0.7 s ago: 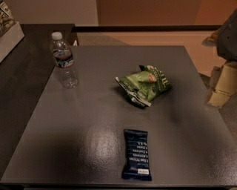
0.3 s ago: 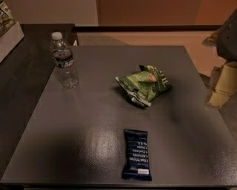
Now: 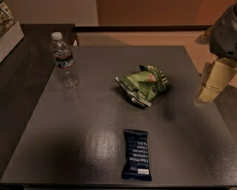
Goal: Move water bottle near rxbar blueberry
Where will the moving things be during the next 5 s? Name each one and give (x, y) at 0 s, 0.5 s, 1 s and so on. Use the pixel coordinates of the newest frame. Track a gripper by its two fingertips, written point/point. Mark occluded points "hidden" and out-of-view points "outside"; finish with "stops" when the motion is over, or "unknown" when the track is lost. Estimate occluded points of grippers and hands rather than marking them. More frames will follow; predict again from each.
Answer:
clear plastic water bottle: (64, 62) (64, 62) (64, 62) (64, 62) (64, 62) (64, 62) (64, 62) (64, 62) (65, 61) (67, 60) (77, 62)
robot gripper: (199, 103)/(196, 41) (165, 91)/(168, 36) (132, 81)/(141, 31) (107, 75)/(122, 29) (86, 73)/(104, 31) (69, 74)/(88, 35) (55, 78)/(74, 40) (48, 77)/(64, 42) (49, 70)/(59, 47) (53, 63)/(58, 50) (64, 63)/(69, 50)

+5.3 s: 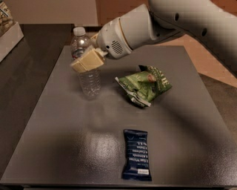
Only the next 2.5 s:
clear plastic water bottle: (86, 65) (103, 76) (116, 87) (118, 92) (120, 96) (121, 99)
robot gripper: (73, 66)/(78, 52) (90, 77)/(95, 62) (103, 89)/(109, 72) (105, 95)/(111, 77) (106, 101)/(113, 81) (110, 120)/(118, 72)

